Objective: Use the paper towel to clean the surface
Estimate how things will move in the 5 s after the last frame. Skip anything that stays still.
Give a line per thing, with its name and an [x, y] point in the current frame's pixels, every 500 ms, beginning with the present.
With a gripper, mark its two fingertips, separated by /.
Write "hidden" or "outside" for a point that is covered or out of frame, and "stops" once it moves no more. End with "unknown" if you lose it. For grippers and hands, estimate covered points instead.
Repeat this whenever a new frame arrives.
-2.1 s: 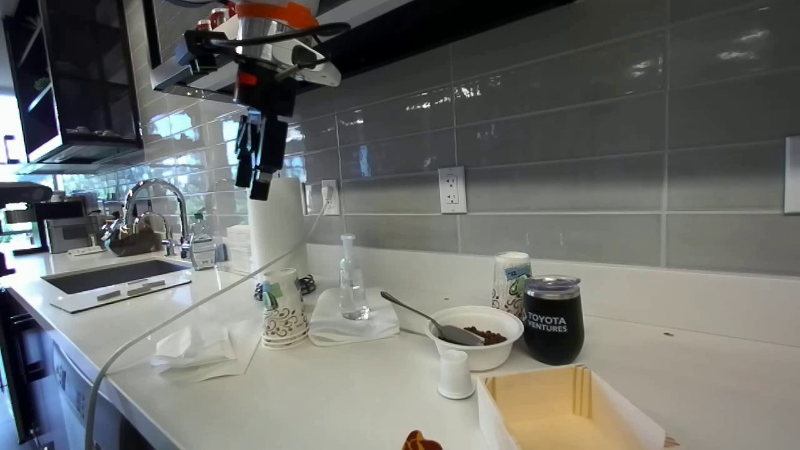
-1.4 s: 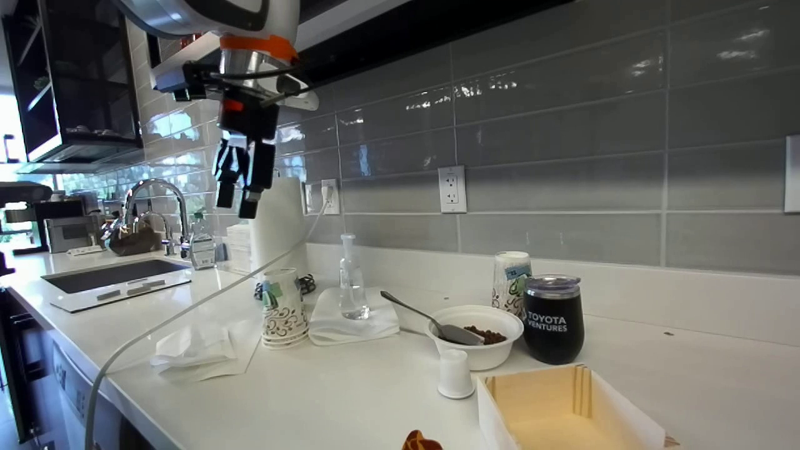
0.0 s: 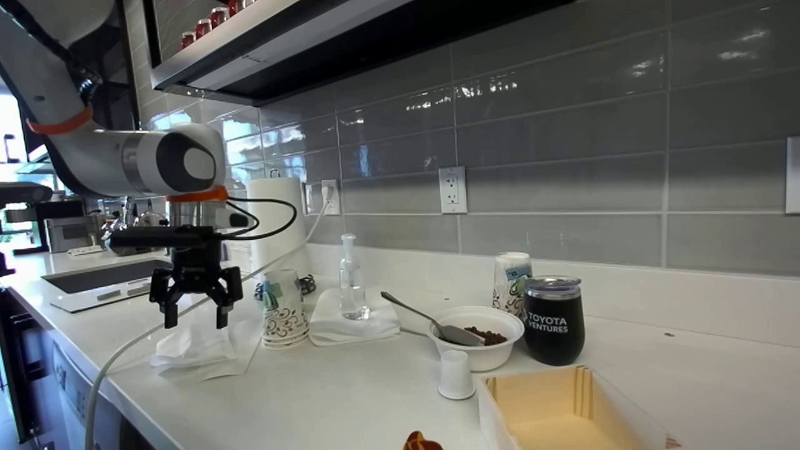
crumpled white paper towel: [194, 349] [194, 349] [190, 349] [187, 338] [192, 315] [233, 305] [291, 309] [330, 333] [346, 348] [344, 339] [347, 349]
gripper: [222, 325]/[174, 325] [215, 348]/[165, 349] [200, 356]/[175, 357] [190, 351]/[190, 351] [190, 322]/[190, 322] [228, 314]/[227, 314] [288, 319]/[288, 319] [330, 350]/[330, 349] [352, 364]/[352, 364] [334, 350]/[334, 350] [336, 360]/[335, 359]

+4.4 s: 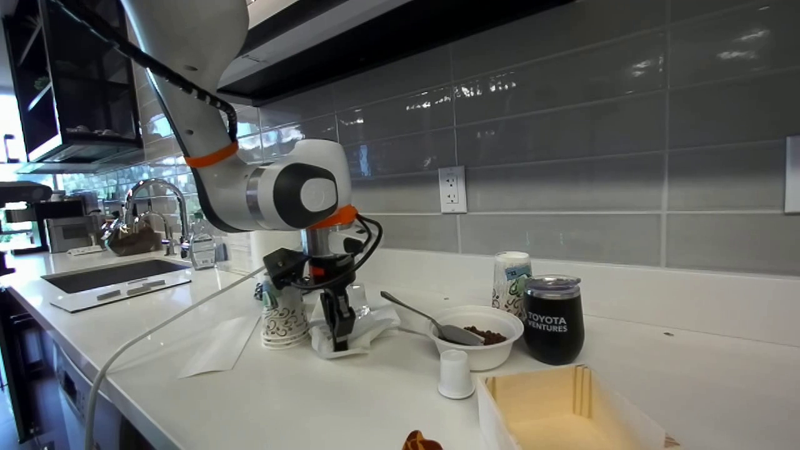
crumpled white paper towel: [348, 337] [340, 346] [367, 355] [368, 349] [328, 349] [342, 368] [349, 381] [308, 362] [286, 369] [316, 401] [306, 393]
gripper: [341, 352]/[341, 351] [330, 356]/[330, 356] [370, 370]/[370, 370] [359, 358]/[359, 358] [317, 362]/[317, 362] [334, 389]/[334, 389] [343, 396]/[343, 395] [289, 372]/[289, 371] [274, 382]/[274, 382] [299, 419]/[299, 418] [324, 408]/[324, 407]

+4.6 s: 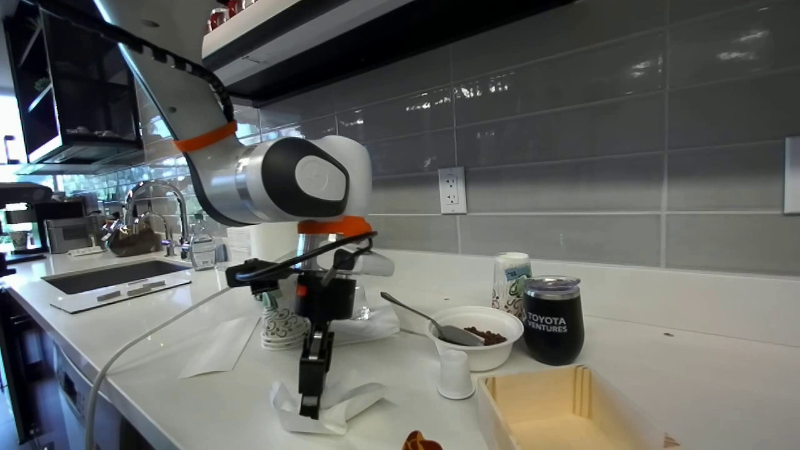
crumpled white paper towel: [322, 408] [301, 389] [280, 371] [247, 390] [288, 406] [275, 384] [241, 357] [177, 332] [171, 319] [199, 322] [209, 330]
gripper: [308, 423]/[308, 423] [319, 399]/[319, 399] [270, 382]/[270, 381] [231, 404]/[231, 404] [269, 425]/[269, 424] [299, 398]/[299, 398] [227, 371]/[227, 371] [162, 342]/[161, 342] [169, 325]/[168, 325] [206, 329]/[205, 329] [226, 326]/[206, 328]

